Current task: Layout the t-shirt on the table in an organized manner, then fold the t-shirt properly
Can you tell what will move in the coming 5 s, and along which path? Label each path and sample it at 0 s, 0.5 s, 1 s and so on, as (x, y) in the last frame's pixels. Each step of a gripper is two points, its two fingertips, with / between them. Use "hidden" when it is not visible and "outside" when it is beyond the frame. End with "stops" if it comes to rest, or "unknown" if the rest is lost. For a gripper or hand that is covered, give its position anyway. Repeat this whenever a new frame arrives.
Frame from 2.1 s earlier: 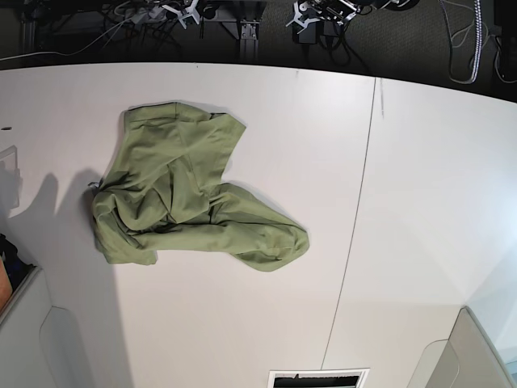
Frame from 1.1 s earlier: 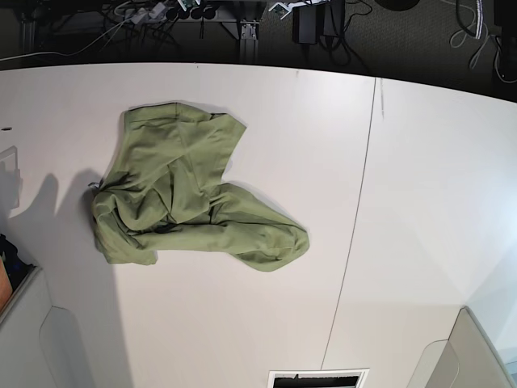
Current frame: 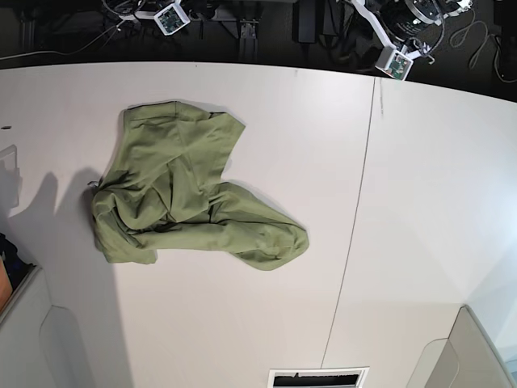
green t-shirt: (186, 196) (186, 196) (186, 196) (190, 197) (190, 198) (189, 198) (190, 195) (188, 185) (190, 183) (188, 182) (186, 180)
robot's left gripper: (354, 73)/(334, 61) (331, 160)/(303, 133) (286, 218)/(261, 197) (287, 228)/(262, 211) (270, 237)/(245, 225) (293, 236)/(292, 235) (353, 233)/(352, 232) (381, 201)/(374, 194) (378, 215)/(363, 200) (328, 214)/(311, 199) (374, 215)/(357, 199)
robot's right gripper: (206, 26)/(187, 37) (121, 144)/(99, 146) (112, 171)/(84, 167) (131, 184)/(106, 178) (133, 180)/(120, 178) (114, 185)/(113, 185) (69, 192)/(69, 191) (54, 195)/(53, 194) (72, 200)/(56, 196) (118, 176)/(118, 176) (90, 169)/(89, 169)

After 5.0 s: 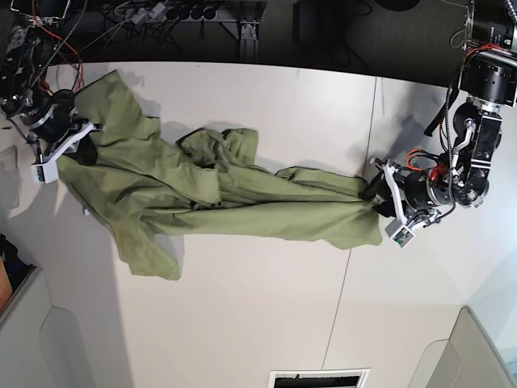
green t-shirt: (186, 180) (191, 177) (191, 177) (191, 177) (195, 175) (217, 167) (239, 158) (272, 143) (274, 142) (275, 142) (258, 145)
robot's left gripper: (374, 215)/(357, 199) (385, 225)/(369, 209) (297, 167)/(286, 145) (258, 146)/(257, 145) (280, 134)/(279, 133) (325, 100)/(325, 99) (378, 98)/(377, 97) (433, 92)/(425, 85) (441, 185)/(437, 182) (405, 199)/(404, 199) (403, 169)/(401, 168)
robot's right gripper: (90, 169)/(89, 169) (65, 204)/(65, 204) (91, 197)/(91, 197) (114, 187)/(114, 187) (105, 180)/(105, 180) (88, 180)/(88, 180) (64, 167)/(64, 167) (66, 185)/(66, 185) (133, 232)/(132, 232) (175, 204)/(175, 204) (114, 205)/(114, 205)

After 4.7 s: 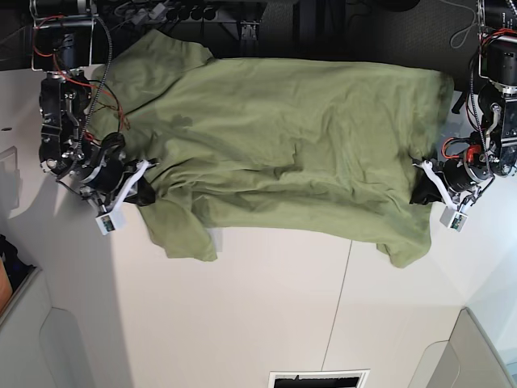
green t-shirt: (271, 142) (250, 146) (248, 145) (249, 148) (249, 151) (242, 154) (239, 161) (228, 192) (229, 197) stops
robot's left gripper: (404, 185)/(402, 184) (403, 163)/(401, 162) (439, 227)/(437, 226) (399, 226)/(397, 225) (412, 238)/(410, 237) (390, 264)/(389, 263) (374, 167)/(372, 165) (361, 221)/(360, 220) (383, 228)/(374, 220) (426, 186)/(416, 178) (434, 147)/(419, 136)
robot's right gripper: (149, 205)/(149, 205) (99, 207)/(99, 207) (92, 229)/(92, 229) (149, 217)/(149, 217) (129, 210)/(129, 210) (113, 213)/(113, 213) (116, 165)/(116, 165) (106, 205)/(106, 205) (91, 228)/(91, 228) (56, 146)/(55, 146) (67, 93)/(55, 93)

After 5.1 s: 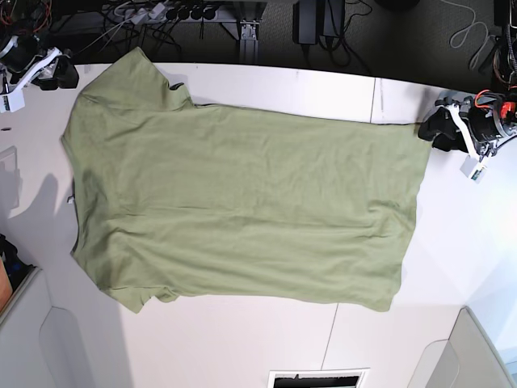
green t-shirt: (230, 196) (230, 196) (226, 198) (222, 200) (220, 208) (220, 219) (220, 230) stops
robot's left gripper: (432, 145)/(415, 134) (425, 145)/(407, 133) (413, 140)/(406, 135) (409, 139)/(407, 138) (400, 150)/(399, 149) (406, 204)/(405, 203) (399, 216)/(398, 216) (425, 216)/(410, 213) (413, 178)/(399, 178) (406, 194)/(391, 193) (403, 207)/(388, 207)
robot's right gripper: (70, 92)/(53, 92) (85, 90)/(66, 89) (122, 96)/(109, 96) (86, 107)/(85, 107) (70, 140)/(70, 140) (65, 180)/(65, 180) (81, 214)/(80, 214) (38, 196)/(26, 190) (35, 159)/(24, 150) (56, 179)/(43, 169) (76, 188)/(63, 177)

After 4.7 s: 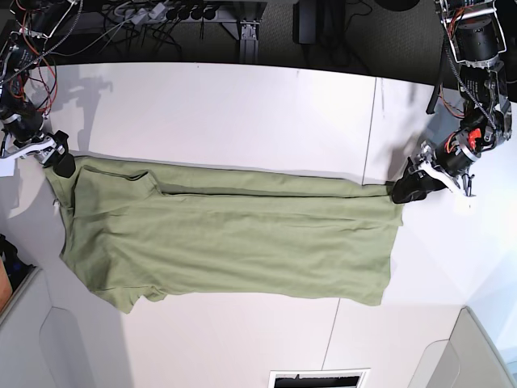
green t-shirt: (218, 234) (219, 233) (220, 231) (223, 201) (223, 166) (221, 160) stops
robot's left gripper: (407, 202)/(392, 202) (400, 209)/(385, 210) (375, 202)/(373, 202) (396, 161)/(394, 159) (394, 108)/(392, 107) (396, 112)/(379, 98) (436, 176)/(418, 163) (415, 192)/(395, 179) (418, 237)/(399, 233) (381, 239)/(362, 234) (372, 232)/(370, 232)
robot's right gripper: (65, 181)/(52, 170) (76, 190)/(63, 179) (72, 183)/(71, 182) (66, 145)/(65, 144) (59, 107)/(58, 107) (62, 109)/(52, 107) (13, 165)/(1, 163) (56, 236)/(36, 230) (66, 235)/(47, 225) (72, 233)/(53, 223) (102, 233)/(84, 229)

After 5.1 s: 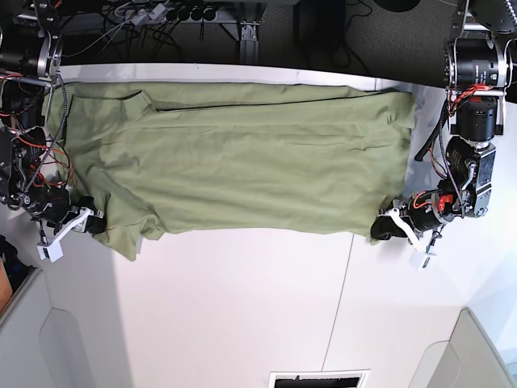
green t-shirt: (224, 160) (220, 145) (216, 129) (214, 120) (215, 116) (216, 120) (217, 125) (218, 135) (219, 146) stops
robot's left gripper: (371, 232)/(370, 232) (383, 228)/(382, 228) (394, 169)/(393, 168) (387, 122)/(383, 116) (419, 165)/(409, 156) (410, 118)/(401, 112) (396, 129)/(384, 125) (393, 170)/(379, 166) (412, 181)/(395, 175) (404, 178)/(384, 174) (366, 171)/(348, 164)
robot's right gripper: (100, 232)/(87, 229) (90, 238)/(89, 238) (56, 190)/(55, 190) (60, 142)/(54, 143) (23, 168)/(5, 169) (55, 154)/(55, 154) (95, 136)/(95, 136) (91, 156)/(91, 156) stops

